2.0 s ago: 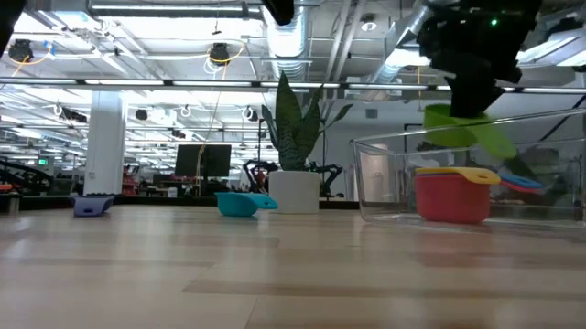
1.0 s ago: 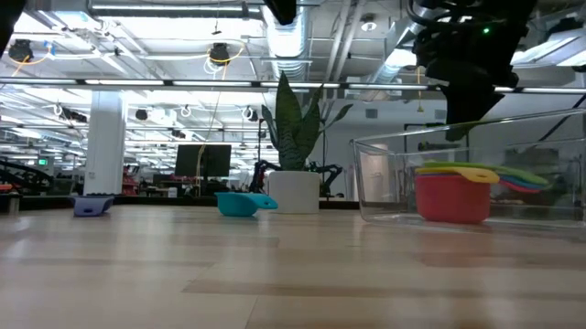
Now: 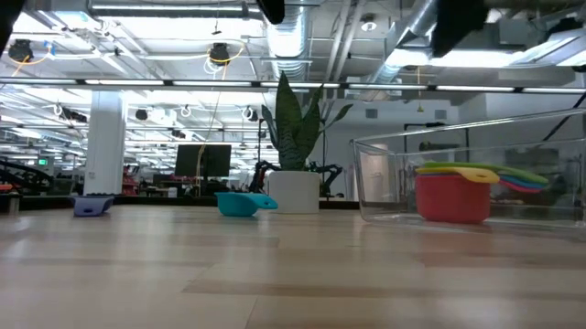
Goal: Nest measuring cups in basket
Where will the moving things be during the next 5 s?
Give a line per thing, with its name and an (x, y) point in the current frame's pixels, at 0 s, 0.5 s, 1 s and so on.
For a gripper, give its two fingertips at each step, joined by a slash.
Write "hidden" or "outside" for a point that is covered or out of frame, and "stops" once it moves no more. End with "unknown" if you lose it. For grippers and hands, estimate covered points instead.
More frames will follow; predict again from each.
teal measuring cup: (244, 204) (244, 204) (244, 204) (244, 204) (244, 204) (244, 204) (269, 166) (300, 118) (331, 70) (385, 8) (455, 54)
robot's left gripper: (276, 23)/(276, 21) (205, 70)/(204, 71) (236, 167)/(235, 169) (235, 177)/(233, 178) (237, 178)/(227, 181) (225, 192)/(213, 196) (226, 210)/(215, 215) (221, 213)/(221, 213) (329, 73)/(329, 73) outside (481, 65)/(481, 65)
robot's right gripper: (432, 75)/(433, 83) (548, 0)/(538, 19) outside outside outside outside outside outside outside outside outside

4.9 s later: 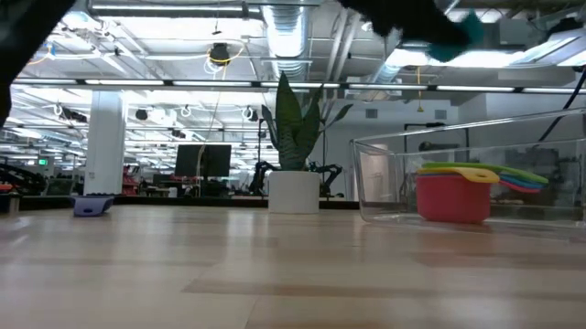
teal measuring cup: (452, 38) (465, 118) (454, 127) (453, 131) (463, 143) (471, 171) stops
robot's left gripper: (468, 41)/(468, 41) (450, 133)/(450, 133) (433, 145)/(433, 145) (439, 147)/(438, 149) (446, 144)/(445, 145) (447, 140)/(440, 149) (424, 152)/(412, 161) (400, 164)/(393, 168) (395, 168)/(395, 168) (419, 160)/(419, 160) (427, 156)/(427, 156)

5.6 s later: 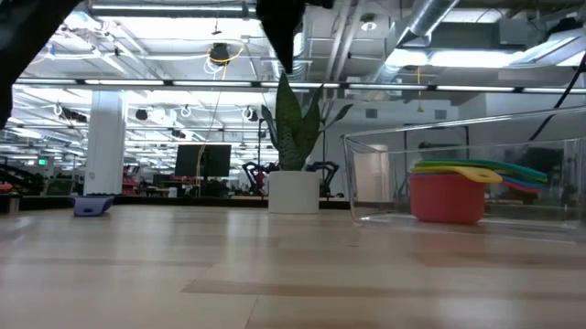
robot's left gripper: (288, 75)/(288, 75) (211, 43)/(211, 43) (168, 93)/(168, 93) (160, 116)/(160, 116) (170, 115)/(170, 115) (175, 114)/(175, 114) (176, 114)/(176, 114) (180, 113)/(180, 113) (184, 113)/(184, 113) stops
robot's right gripper: outside (394, 4)/(398, 17) (393, 106)/(394, 107) (400, 138)/(400, 138) (410, 160)/(411, 160) (422, 205)/(423, 205) (422, 184)/(422, 184) (472, 175)/(472, 175) (486, 164)/(487, 164) (497, 207)/(497, 207) (511, 203)/(511, 203)

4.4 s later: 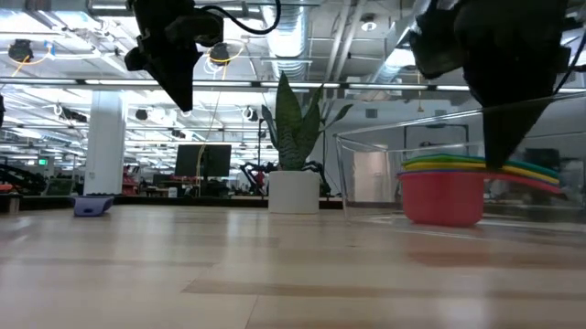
orange measuring cup: (3, 190) (3, 190) (3, 190) (3, 190) (3, 190) (3, 190) (3, 190) (3, 190) (3, 190) (22, 202) (132, 215)
robot's left gripper: (188, 112)/(188, 112) (188, 112)/(188, 112) (191, 111)/(191, 111) (195, 110)/(195, 110) (192, 111)/(192, 111) (167, 116)/(167, 116) (85, 89)/(82, 77) (33, 100)/outside outside outside (178, 237)/(178, 237)
robot's right gripper: (490, 199)/(490, 199) (510, 204)/(510, 204) (514, 199)/(514, 199) (458, 116)/(459, 116) outside outside outside stops

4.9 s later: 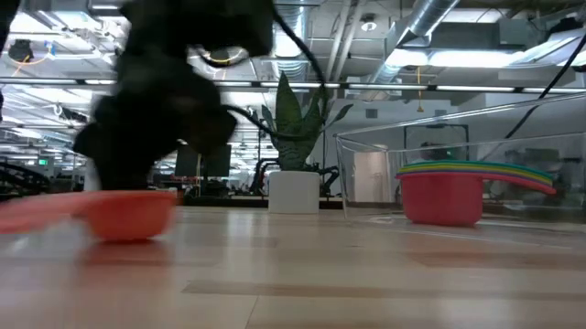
orange measuring cup: (95, 215) (281, 218) (322, 220) (301, 217) (296, 216) stops
robot's left gripper: (111, 241)/(111, 241) (276, 220)/(282, 216) (272, 212)/(289, 201) (254, 188)/(268, 178) (297, 135)/(295, 126) (298, 138)/(296, 133) (207, 167)/(210, 166) (118, 135)/(117, 142) (81, 102)/(84, 105) (80, 120)/(84, 119) (89, 152)/(89, 155)
robot's right gripper: outside outside outside outside outside outside outside (323, 18)/(323, 19) (254, 129)/(255, 129) (220, 125)/(222, 126) (226, 213)/(229, 214)

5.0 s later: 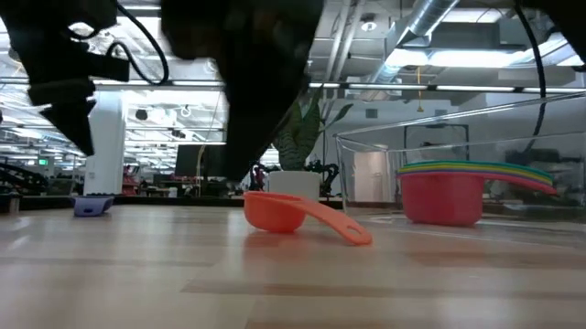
robot's left gripper: (89, 152)/(89, 155) (87, 162)/(84, 167) (81, 164)/(79, 169) stops
robot's right gripper: (226, 213)/(229, 214) (243, 215)/(248, 211) (257, 231)/(263, 224) (256, 237)/(264, 230) (255, 237)/(265, 229) (255, 240)/(269, 232) (249, 220)/(268, 221) (229, 196)/(251, 204) (216, 196)/(247, 206) (220, 200)/(249, 204) (234, 211)/(262, 209)

